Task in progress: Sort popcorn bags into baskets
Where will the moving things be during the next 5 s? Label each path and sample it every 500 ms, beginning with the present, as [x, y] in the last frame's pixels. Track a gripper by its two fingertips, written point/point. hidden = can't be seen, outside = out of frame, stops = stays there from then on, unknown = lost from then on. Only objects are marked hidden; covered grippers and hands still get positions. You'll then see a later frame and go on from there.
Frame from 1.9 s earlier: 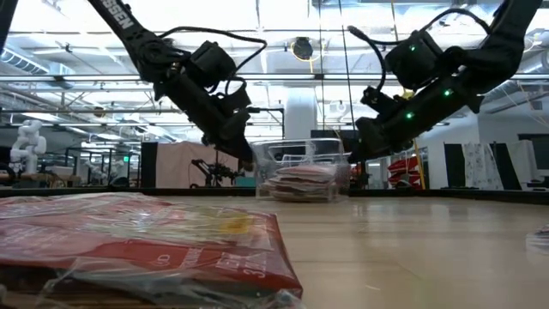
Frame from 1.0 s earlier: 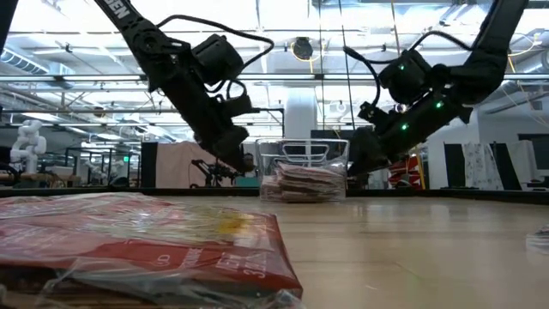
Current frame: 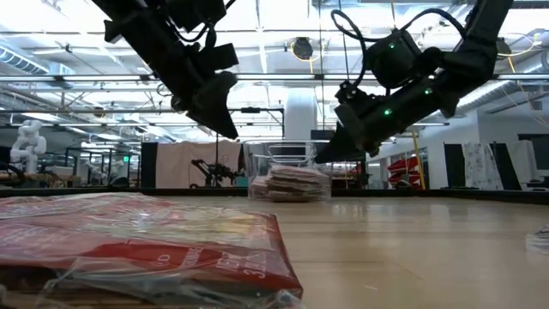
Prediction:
red popcorn bag: [545, 240] [545, 240] [545, 240] [537, 237] [496, 220] [458, 207] [433, 208] [418, 209] [412, 205] [399, 196] [385, 187]
robot's left gripper: [232, 136]/[236, 136] [238, 117]/[241, 116] [271, 94]/[275, 88] [288, 57]/[294, 46] [294, 67]/[299, 60] [305, 74]/[309, 69] [309, 78]/[317, 68] [323, 127]/[335, 124] [309, 158]/[314, 166] [324, 185]/[328, 188] [314, 207]/[317, 209]
robot's right gripper: [317, 161]/[317, 161] [323, 145]/[323, 145] outside/[547, 101] outside outside [509, 161]/[508, 161] [404, 87]/[404, 87] [404, 97]/[404, 97] [540, 177]/[502, 169] [514, 214]/[467, 189] [453, 173]/[423, 153]

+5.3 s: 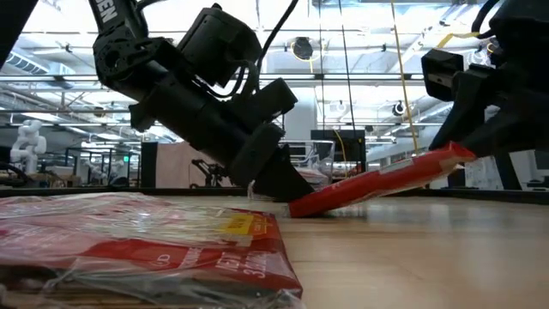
red popcorn bag: [377, 182] [364, 168] [351, 154] [337, 140] [325, 144] [314, 110] [304, 77] [298, 82] [295, 112] [290, 134] [291, 149]
robot's left gripper: [315, 202]/[317, 203] [305, 68]/[307, 65] [318, 51]/[324, 37] [311, 110]/[310, 108] [304, 125]/[304, 125] [302, 104]/[302, 104] [290, 44]/[291, 42] [293, 74]/[295, 72] [287, 103]/[288, 101] [280, 119]/[282, 117] [280, 127]/[287, 121]
robot's right gripper: [438, 157]/[428, 151] [409, 119]/[409, 119] [377, 89]/[377, 90] [367, 99]/[367, 99] [353, 106]/[353, 106] [362, 93]/[361, 97] [377, 91]/[379, 94] [389, 92]/[390, 97] [392, 90]/[392, 94] stops

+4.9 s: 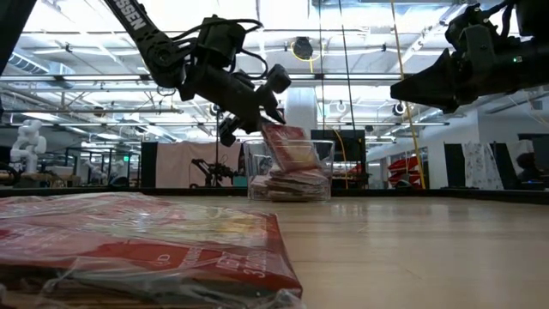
red popcorn bag: [291, 149] [293, 152] [294, 155] [296, 158] [294, 162] [293, 163] [293, 163] [297, 164] stops
robot's left gripper: [280, 126]/[286, 121] [280, 133]/[287, 128] [284, 123]/[284, 123] [279, 122]/[281, 121] [274, 139]/[283, 135] [267, 126]/[271, 125] [263, 148]/[263, 148] [272, 156]/[273, 156] [246, 105]/[247, 105] [209, 103]/[209, 102] [181, 128]/[181, 127]
robot's right gripper: [392, 88]/[392, 93] [392, 88]/[392, 93] [391, 87]/[392, 92] [391, 87]/[392, 92] [391, 85]/[391, 91] [392, 86]/[392, 92] [391, 85]/[391, 91] [392, 86]/[392, 92] [377, 122]/[378, 125] [330, 148]/[330, 148] [324, 150]/[324, 150]

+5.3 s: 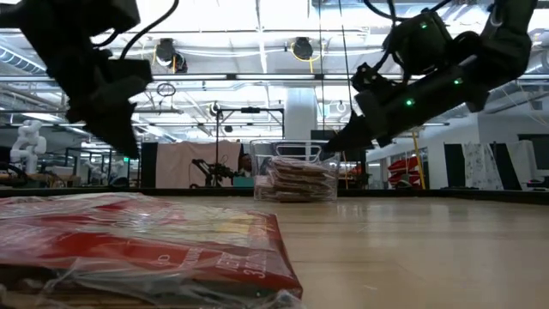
red popcorn bag: [13, 206] [13, 206] [13, 206] [10, 203] [15, 200] [79, 140] [216, 58] [258, 18] [282, 21] [292, 34] [291, 46]
red popcorn bag: [142, 254] [142, 254] [142, 254] [142, 254] [142, 254] [160, 257] stops
robot's left gripper: [136, 157]/[139, 157] [54, 178]/[70, 180] outside outside outside [99, 134]/[99, 133] [200, 56]/[201, 56] [246, 13]/[247, 12] [264, 28]/[265, 27] [275, 25]/[280, 17] [253, 20]/outside
robot's right gripper: [324, 151]/[324, 151] [336, 156]/[336, 156] [338, 156]/[338, 156] [339, 155]/[339, 155] [339, 154]/[339, 154] [332, 118]/[332, 118] [319, 75]/[319, 75] [310, 35]/[317, 46] [298, 28]/[306, 43] [300, 47]/[301, 48] [300, 49]/[301, 50]

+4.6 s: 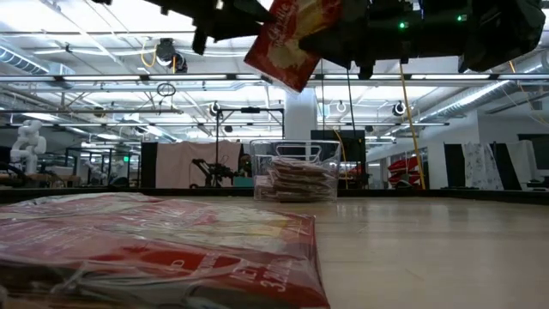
red popcorn bag: [294, 36] [291, 49] [288, 60] [286, 71] [279, 93] [289, 127] [289, 138] [296, 157] stops
robot's left gripper: [268, 27]/[273, 17] [260, 29]/[262, 6] [285, 67]/[288, 52] [281, 66]/[282, 64] [270, 82]/[272, 80] [281, 116]/[283, 113] [280, 125]/[283, 120] [265, 146]/[276, 136] [238, 111]/[247, 105] [212, 96]/[217, 86] [189, 58]/[185, 38]
robot's right gripper: [300, 46]/[302, 48] [300, 56]/[300, 57] [304, 79]/[304, 80] [309, 79]/[310, 85] [338, 88]/[344, 96] [353, 79]/[357, 91] [354, 79]/[358, 90] [355, 79]/[359, 91] [360, 77]/[363, 90] [353, 72]/[352, 91] [314, 89]/[301, 102]

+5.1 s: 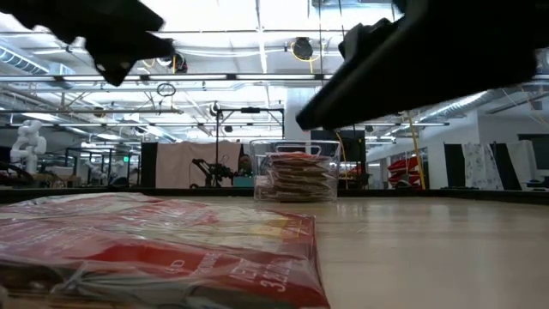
red popcorn bag: [160, 257] [150, 251] [141, 244] [135, 236] [134, 226] [134, 219] [140, 230] [143, 233] [152, 229] [166, 205] [185, 167]
red popcorn bag: hidden hidden hidden hidden hidden [39, 233] [39, 233] [39, 233] [51, 234] [73, 234] [84, 232]
robot's left gripper: [173, 50]/[164, 27] [143, 24]/outside [153, 29]/outside [159, 41]/[146, 13] [138, 121]/[126, 109] [132, 173]/[107, 185] [146, 148]/[113, 177] [145, 168]/[111, 196] [162, 187]/[128, 218] [173, 183]/[141, 214] [178, 176]/[173, 182]
robot's right gripper: [325, 112]/[307, 118] [343, 232]/[290, 174] [319, 255]/[278, 211] [259, 208]/[258, 208] [249, 194]/[249, 194] [256, 202]/[256, 202] [258, 209]/[258, 209] [254, 190]/[254, 190] [292, 223]/[285, 214] [264, 215]/[264, 215] [267, 166]/[267, 165]

